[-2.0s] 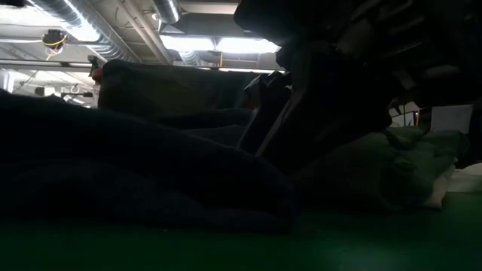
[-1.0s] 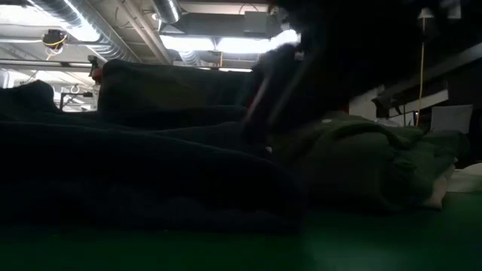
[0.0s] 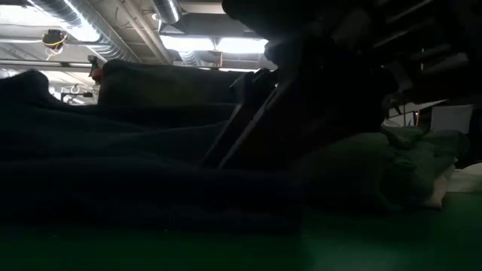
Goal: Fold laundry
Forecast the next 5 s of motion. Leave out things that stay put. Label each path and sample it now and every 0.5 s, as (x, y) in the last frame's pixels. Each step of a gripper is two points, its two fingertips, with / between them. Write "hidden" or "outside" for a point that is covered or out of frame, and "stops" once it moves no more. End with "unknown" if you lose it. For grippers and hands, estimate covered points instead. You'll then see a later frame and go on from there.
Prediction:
dark blue jeans: (143, 154) (160, 164) (164, 164) (164, 164) (160, 162) (153, 158) (154, 160) (154, 161) (160, 164) stops
left gripper: outside outside (11, 102)/(1, 104) (11, 102)/(1, 104) (20, 106)/(6, 109) (15, 117)/(1, 117) outside outside outside outside outside
right gripper: (194, 179)/(211, 185) (224, 188)/(253, 194) (235, 96)/(247, 98) (208, 78)/(220, 81) (210, 118)/(231, 123) (216, 120)/(234, 124) (219, 74)/(230, 76) (227, 129)/(244, 139) (236, 151)/(250, 154) (246, 44)/(253, 48) outside

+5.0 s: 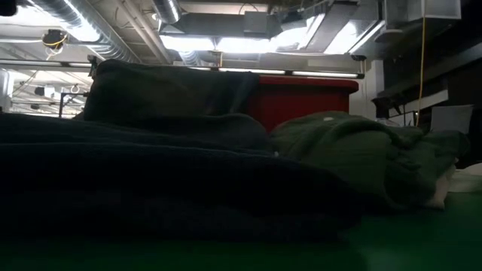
left gripper: outside (124, 94)/(105, 104) (158, 92)/(138, 101) (213, 89)/(192, 96) (257, 86)/(235, 91) (255, 85)/(233, 89) (253, 84)/(230, 87) (252, 89)/(235, 93) (246, 88)/(235, 91) (241, 72)/(234, 76) (238, 57)/(231, 61)
right gripper: outside outside outside outside (303, 16)/(312, 17) (306, 18)/(315, 20) (309, 21)/(318, 23) (309, 21)/(318, 23) (309, 21)/(318, 23) (304, 27)/(313, 30) (294, 42)/(301, 48)

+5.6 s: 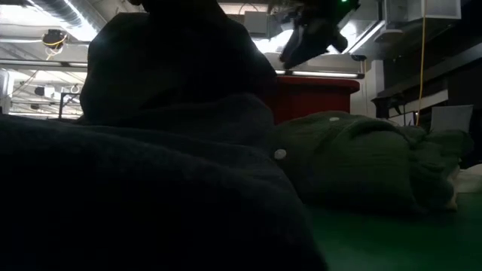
right gripper: (281, 60)/(286, 69) (281, 45)/(289, 50) (280, 30)/(291, 31) (280, 21)/(292, 20) outside (282, 53)/(291, 52) (287, 76)/(294, 80) (289, 73)/(296, 81) (290, 65)/(294, 77) (276, 59)/(282, 73) (267, 52)/(274, 65)

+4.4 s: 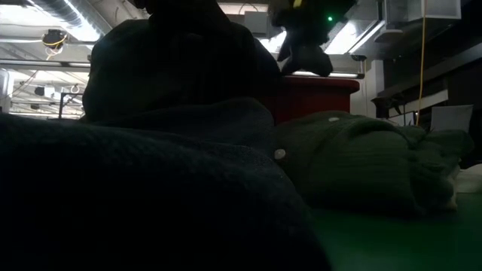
dark blue jeans: (160, 157) (160, 157) (163, 159) (169, 157) (176, 154) (183, 152) (191, 150) (200, 148) (212, 146) (225, 143) (230, 142)
left gripper: (237, 41)/(230, 46) (237, 41)/(230, 46) (241, 43)/(234, 48) (242, 43)/(236, 48) (244, 42)/(238, 47) (244, 39)/(238, 44) (244, 35)/(238, 39) (240, 35)/(234, 40) (228, 48)/(222, 55) (236, 44)/(224, 56) (218, 18)/(212, 25)
right gripper: (277, 60)/(283, 74) (267, 55)/(275, 68) (268, 26)/(277, 31) outside outside outside outside outside outside outside outside

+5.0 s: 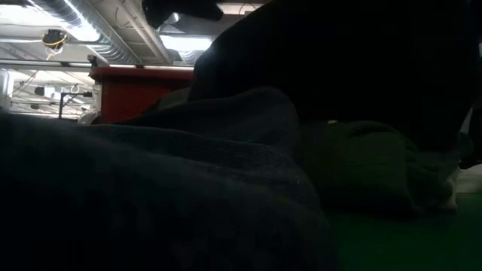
dark blue jeans: (230, 142) (232, 142) (231, 130) (229, 121) stops
left gripper: (223, 12)/(217, 20) (151, 95)/(142, 99) (120, 104)/(110, 111) (119, 84)/(111, 95) (116, 84)/(107, 95) (116, 83)/(106, 94) (116, 81)/(106, 93) stops

